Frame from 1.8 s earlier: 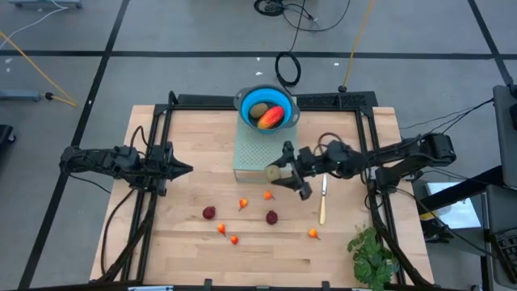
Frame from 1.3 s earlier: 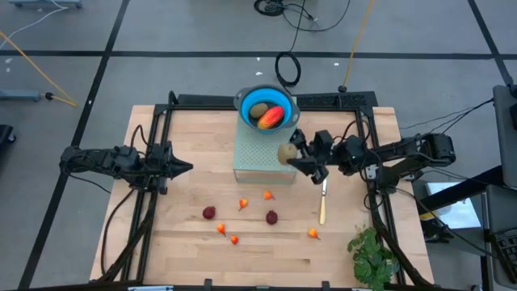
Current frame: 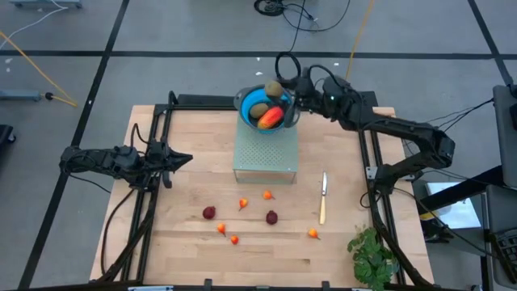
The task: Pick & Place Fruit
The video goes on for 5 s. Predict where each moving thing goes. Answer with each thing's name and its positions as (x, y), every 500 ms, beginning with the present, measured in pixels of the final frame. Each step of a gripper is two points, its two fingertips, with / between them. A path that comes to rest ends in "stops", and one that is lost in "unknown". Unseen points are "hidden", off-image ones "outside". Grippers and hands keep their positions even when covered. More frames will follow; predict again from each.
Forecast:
brown kiwi: (274, 89) (273, 92) (271, 94) (271, 94) (271, 96) (271, 99) (271, 101) (271, 102) (269, 102) (274, 102) (274, 102)
robot's right gripper: (268, 94)/(274, 82) (270, 95)/(276, 83) (265, 100)/(270, 89) (267, 99)/(271, 89) (267, 101)/(272, 91) (266, 104)/(270, 94) (267, 106)/(271, 97) (267, 108)/(272, 98) (267, 108)/(272, 96) (274, 110)/(278, 101) (277, 121)/(278, 118)

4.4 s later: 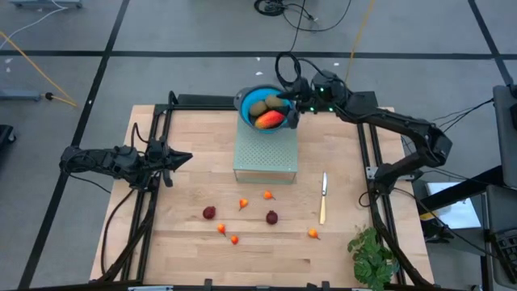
robot's left gripper: (193, 155)/(193, 156) (193, 156)/(193, 157) (193, 157)/(193, 158) (193, 159)/(193, 159) (193, 160)/(194, 160) (193, 160)/(194, 161) (202, 172)/(202, 173) (206, 180)/(206, 180) (207, 193)/(207, 193) (204, 201)/(204, 201) (204, 211)/(204, 211)
robot's right gripper: (272, 107)/(277, 97) (276, 118)/(277, 115) (287, 130)/(287, 130) (305, 144)/(305, 144) (314, 154)/(314, 154) (317, 161)/(317, 161) (315, 164)/(315, 164) (320, 162)/(320, 162) (328, 160)/(328, 160) (332, 160)/(332, 160) (333, 161)/(333, 161)

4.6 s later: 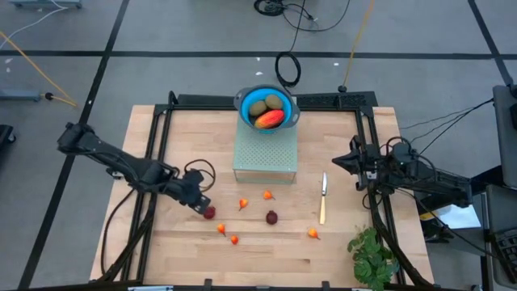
robot's left gripper: (204, 204)/(204, 204) (204, 212)/(204, 212) (205, 212)/(206, 212) (204, 209)/(210, 209) (201, 208)/(215, 209) (202, 208)/(215, 210) (203, 211)/(218, 213) (203, 214)/(218, 217) stops

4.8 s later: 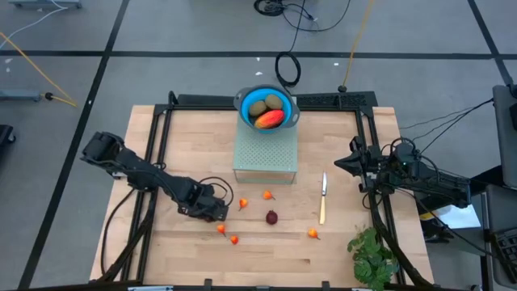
dark red round fruit: hidden hidden (229, 177) (231, 173) (233, 169) (232, 164) (232, 157) (231, 148) (231, 142) (229, 131) (231, 109)
robot's left gripper: (206, 217)/(215, 219) (212, 207)/(221, 208) (227, 181)/(232, 182) (237, 170)/(238, 173) (237, 167)/(237, 171) (237, 164)/(237, 174) (235, 152)/(239, 165) (233, 138)/(238, 151) (232, 135)/(237, 148) (233, 124)/(235, 134) (235, 105)/(238, 110)

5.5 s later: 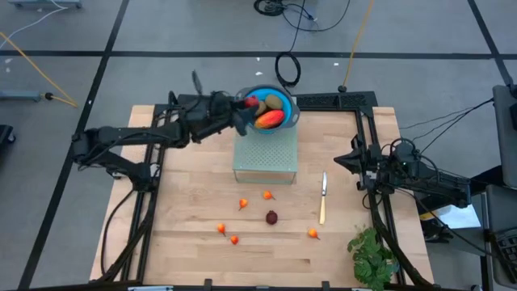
dark red round fruit: (251, 103) (263, 96) (263, 101) (258, 109) (257, 113) stops
robot's left gripper: (253, 99)/(259, 104) (263, 91)/(271, 98) (263, 99)/(270, 106) (256, 109)/(263, 115) (256, 111)/(263, 117) (256, 111)/(263, 117) (253, 103)/(264, 113) (252, 102)/(261, 109) (262, 138)/(265, 144) (258, 172)/(260, 176) (259, 191)/(261, 195)

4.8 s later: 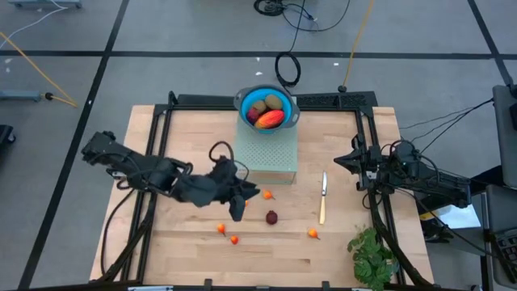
robot's left gripper: (258, 185)/(260, 189) (252, 193)/(255, 196) (239, 190)/(243, 193) (234, 198)/(238, 201) (237, 205)/(240, 208) (227, 215)/(231, 216) (216, 226)/(221, 226) (216, 227)/(221, 227) (213, 228)/(225, 225) (214, 232)/(230, 228) (215, 231)/(229, 227)

